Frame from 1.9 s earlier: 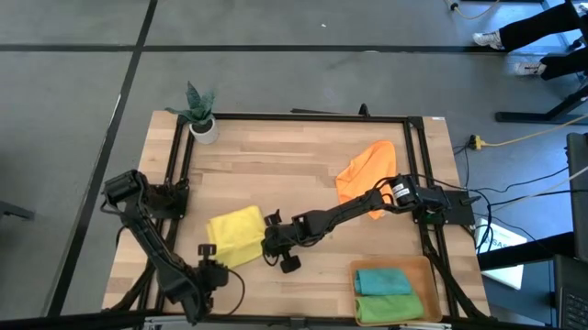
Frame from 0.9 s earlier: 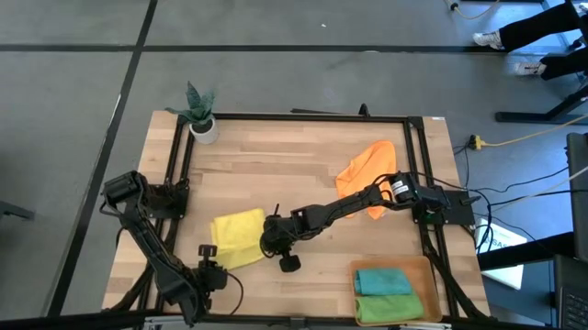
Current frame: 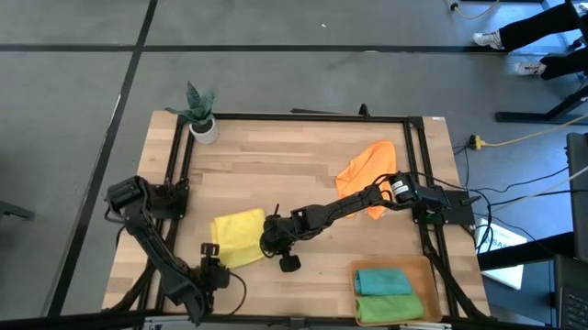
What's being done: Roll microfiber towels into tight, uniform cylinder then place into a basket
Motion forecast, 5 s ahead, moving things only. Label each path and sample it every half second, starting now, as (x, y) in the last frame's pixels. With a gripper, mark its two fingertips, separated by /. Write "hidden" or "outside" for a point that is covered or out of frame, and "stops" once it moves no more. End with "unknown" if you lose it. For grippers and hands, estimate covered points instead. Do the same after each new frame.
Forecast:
yellow microfiber towel: (240, 238) (240, 239) (242, 241) (242, 237) (241, 237) (249, 251) (254, 241) (256, 236) (257, 242) (256, 236) (252, 229)
robot's left gripper: (221, 266)/(220, 274) (219, 268)/(219, 271) (216, 273)/(216, 273) (215, 262)/(215, 262) (216, 263)/(216, 263) (223, 275)/(223, 275) (225, 258)/(225, 258) (230, 249)/(230, 249) (230, 265)/(230, 265) (235, 252)/(235, 252) (230, 252)/(230, 252)
robot's right gripper: (269, 253)/(269, 252) (269, 253)/(269, 253) (271, 258)/(271, 258) (268, 252)/(268, 252) (268, 252)/(268, 252) (270, 264)/(270, 264) (278, 258)/(278, 257) (281, 250)/(281, 249) (284, 259)/(284, 258) (284, 243)/(284, 242) (281, 229)/(281, 228)

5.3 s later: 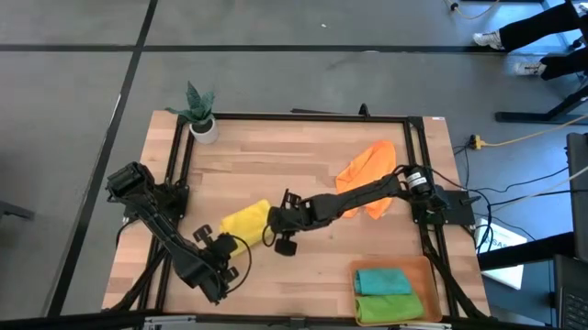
yellow microfiber towel: (247, 227) (242, 223) (248, 240) (247, 240) (241, 229) (240, 228) (251, 254) (258, 269) (256, 262) (252, 250) (248, 238)
robot's left gripper: (226, 249)/(226, 249) (226, 249)/(226, 249) (231, 279)/(231, 279) (227, 263)/(227, 263) (223, 255)/(223, 255) (222, 253)/(222, 253) (228, 287)/(228, 287) (234, 294)/(234, 294) (229, 275)/(229, 275) (225, 268)/(225, 268) (223, 253)/(223, 253)
robot's right gripper: (277, 225)/(277, 225) (269, 213)/(269, 213) (281, 249)/(281, 249) (274, 231)/(274, 230) (265, 218)/(265, 218) (264, 218)/(264, 218) (280, 260)/(280, 259) (290, 285)/(290, 284) (283, 268)/(283, 267) (278, 248)/(278, 248) (272, 227)/(272, 227)

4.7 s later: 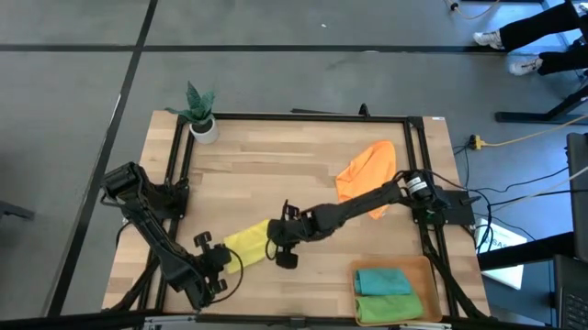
yellow microfiber towel: (251, 245) (247, 237) (247, 235) (247, 235) (247, 235) (247, 235) (247, 234) (247, 233) (248, 230) (250, 234) (255, 249)
robot's left gripper: (223, 260)/(223, 260) (223, 253)/(223, 253) (224, 252)/(224, 252) (225, 253)/(225, 253) (224, 251)/(226, 255) (224, 251)/(226, 254) (225, 251)/(226, 254) (225, 251)/(226, 255) (224, 253)/(226, 256) (219, 251)/(220, 254) (223, 246)/(224, 250)
robot's right gripper: (275, 240)/(275, 239) (272, 223)/(272, 222) (271, 218)/(271, 217) (269, 223)/(269, 219) (268, 225)/(268, 217) (268, 229)/(265, 220) (267, 246)/(262, 238) (268, 238)/(265, 231) (268, 231)/(268, 231) (274, 240)/(274, 240) (280, 254)/(280, 254)

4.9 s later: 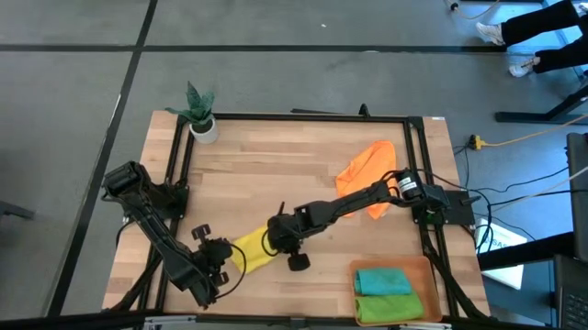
robot's left gripper: (222, 247)/(224, 250) (236, 243)/(237, 247) (248, 259)/(248, 262) (247, 257)/(247, 261) (246, 258)/(246, 261) (240, 250)/(240, 254) (242, 253)/(242, 256) (248, 243)/(248, 247) stops
robot's right gripper: (280, 253)/(280, 253) (280, 256)/(280, 256) (279, 256)/(279, 256) (269, 245)/(269, 245) (269, 230)/(269, 230) (271, 226)/(271, 226) (271, 226)/(271, 226) (272, 228)/(272, 228) (272, 229)/(272, 229) (271, 231)/(271, 230) (276, 241)/(276, 240)

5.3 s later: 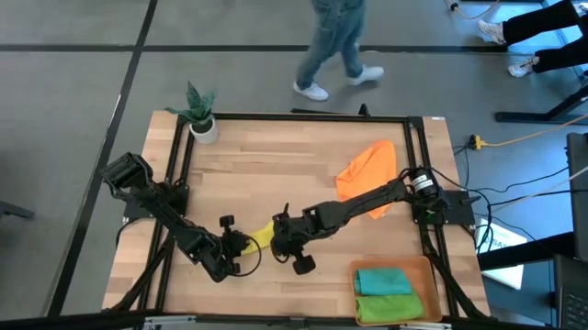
yellow microfiber towel: (260, 238) (260, 238) (261, 238) (262, 238) (262, 237) (261, 237) (261, 237) (271, 239) (295, 243) (319, 248) (345, 257)
robot's left gripper: (246, 240)/(246, 243) (246, 240)/(246, 243) (246, 240)/(246, 244) (246, 240)/(246, 244) (246, 240)/(246, 244) (246, 240)/(246, 244) (246, 240)/(246, 244) (246, 243)/(246, 246) (240, 243)/(241, 246) (240, 247)/(241, 250) (249, 254)/(249, 258)
robot's right gripper: (279, 253)/(278, 252) (279, 258)/(274, 248) (276, 246)/(269, 234) (275, 241)/(268, 229) (276, 239)/(270, 227) (276, 236)/(272, 224) (275, 231)/(275, 229) (277, 234)/(276, 232) (283, 228)/(283, 226) (321, 241)/(322, 239) (367, 263)/(368, 261)

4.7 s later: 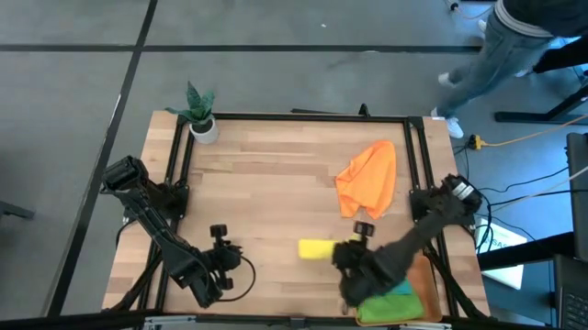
yellow microfiber towel: (329, 249) (356, 262) (384, 275) stops
robot's left gripper: (241, 248)/(242, 252) (256, 261)/(256, 265) (265, 270)/(264, 274) stops
robot's right gripper: (342, 250)/(343, 247) (382, 274)/(383, 271) (406, 286)/(406, 284) (398, 278)/(399, 276) (394, 278)/(397, 269) (395, 282)/(400, 268) (385, 282)/(390, 267) (352, 255)/(359, 240) (337, 223)/(344, 211) stops

